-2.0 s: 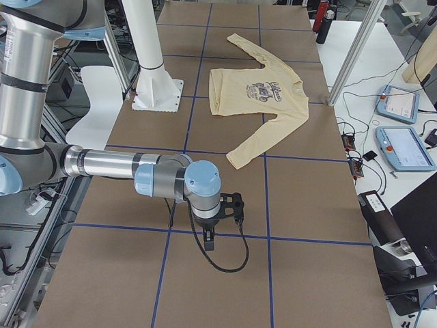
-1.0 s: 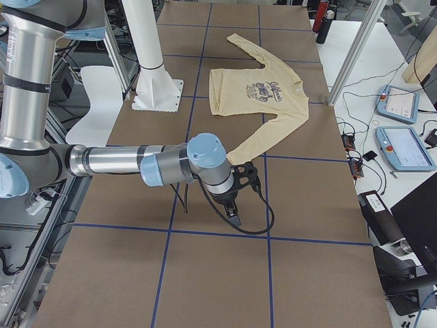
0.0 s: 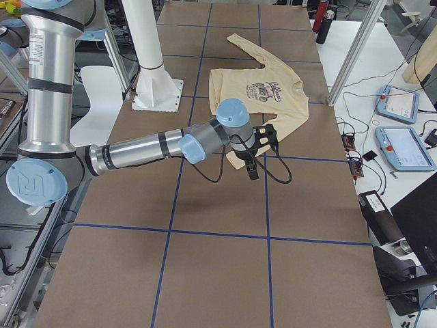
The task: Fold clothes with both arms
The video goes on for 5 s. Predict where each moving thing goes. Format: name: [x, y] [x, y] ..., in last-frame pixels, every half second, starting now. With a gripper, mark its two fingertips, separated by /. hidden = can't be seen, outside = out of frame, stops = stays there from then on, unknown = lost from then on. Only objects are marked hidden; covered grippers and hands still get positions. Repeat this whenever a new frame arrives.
robot's right gripper: [250, 157]/[255, 178] [248, 144]/[250, 163] [242, 148]/[243, 165] [238, 159]/[239, 173] [237, 162]/[238, 173] [238, 162]/[239, 170] [238, 165]/[238, 166] [234, 168]/[234, 168] [228, 174]/[229, 174] [229, 175]/[229, 175] [253, 147]/[253, 147]

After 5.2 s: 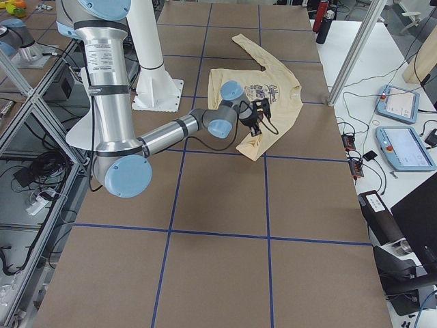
yellow long-sleeve shirt: [262, 95] [263, 92] [262, 90] [261, 87] stops
robot's left gripper: outside outside outside outside outside outside outside outside outside/[258, 1] [256, 5]/[251, 12] [251, 16]/[248, 23]
robot's right gripper: [260, 130]/[260, 131] [269, 90]/[269, 90] [283, 66]/[282, 66] [279, 52]/[279, 52] [277, 47]/[277, 48] [275, 44]/[274, 48] [276, 36]/[274, 45] [276, 44]/[274, 54] [269, 70]/[270, 82] [258, 101]/[263, 115] [251, 135]/[259, 153]

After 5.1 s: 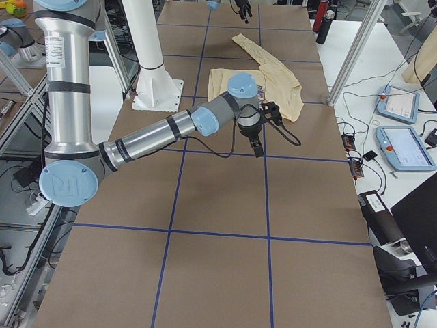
robot's left gripper: [251, 17]/[247, 24] [246, 29]/[243, 34] [244, 32]/[241, 36] [243, 33]/[241, 36] [242, 35]/[240, 37] [242, 35]/[240, 37] [241, 36]/[241, 36] [240, 37]/[240, 37] [251, 37]/[251, 37] [266, 39]/[266, 39] [275, 56]/[275, 56]

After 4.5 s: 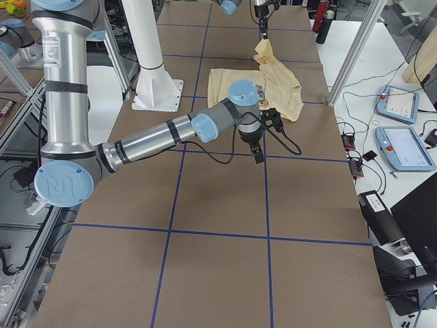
robot's left gripper: [266, 39]/[266, 40] [275, 56]/[275, 56] [280, 78]/[280, 78] [284, 94]/[284, 94] [285, 99]/[285, 101] [281, 92]/[282, 98] [262, 71]/[261, 77] [247, 51]/[244, 56] [239, 47]/[236, 53] [228, 54]/[226, 61] [221, 61]/[220, 67]
robot's right gripper: [252, 143]/[259, 162] [252, 144]/[259, 163] [252, 146]/[259, 164] [252, 146]/[259, 164] [252, 146]/[259, 164] [254, 141]/[261, 159] [255, 125]/[258, 144] [242, 111]/[242, 128] [225, 108]/[224, 123] [217, 109]/[216, 124] [218, 111]/[216, 125]

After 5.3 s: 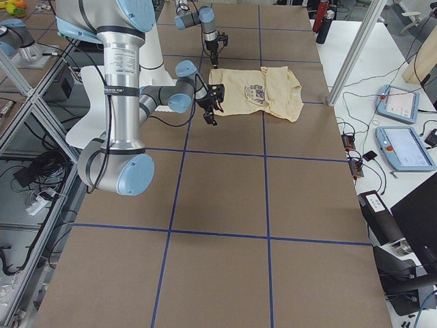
robot's left gripper: [217, 65]/[216, 69] [213, 68]/[212, 72] [212, 70]/[211, 71] [212, 70]/[212, 71] [212, 70]/[212, 70] [212, 70]/[212, 70] [212, 70]/[212, 70] [212, 70]/[212, 70] [212, 70]/[212, 70] [211, 69]/[211, 69] [206, 58]/[206, 58]
robot's right gripper: [218, 111]/[216, 125] [218, 110]/[216, 124] [218, 110]/[216, 124] [217, 109]/[216, 123] [217, 106]/[214, 120] [213, 104]/[211, 115] [212, 111]/[211, 116] [213, 110]/[211, 115] [213, 112]/[212, 115] [214, 111]/[214, 111] [212, 100]/[212, 100]

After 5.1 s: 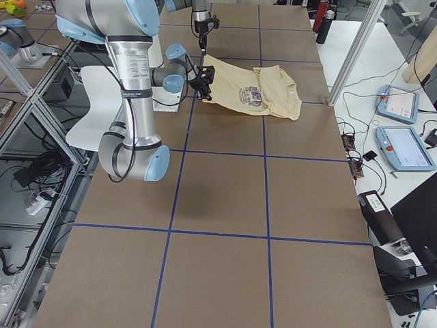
yellow long-sleeve shirt: [252, 90] [229, 89] [229, 91] [231, 94] [233, 94] [235, 94] [236, 94] [239, 96] stops
robot's left gripper: [205, 56]/[205, 56] [190, 41]/[190, 41] [184, 40]/[183, 40] [205, 51]/[205, 51] [227, 49]/[227, 49] [239, 52]/[239, 52] [246, 59]/[246, 59] [250, 65]/[250, 65] [254, 63]/[254, 63] [254, 62]/[254, 63] [253, 55]/[252, 63]
robot's right gripper: [210, 100]/[210, 100] [181, 88]/[181, 88] [181, 88]/[181, 88] [206, 90]/[206, 90] [224, 87]/[224, 87] [242, 92]/[242, 92] [255, 98]/[255, 98] [265, 108]/[265, 108] [267, 110]/[267, 110] [268, 108]/[268, 109] [270, 99]/[269, 109]

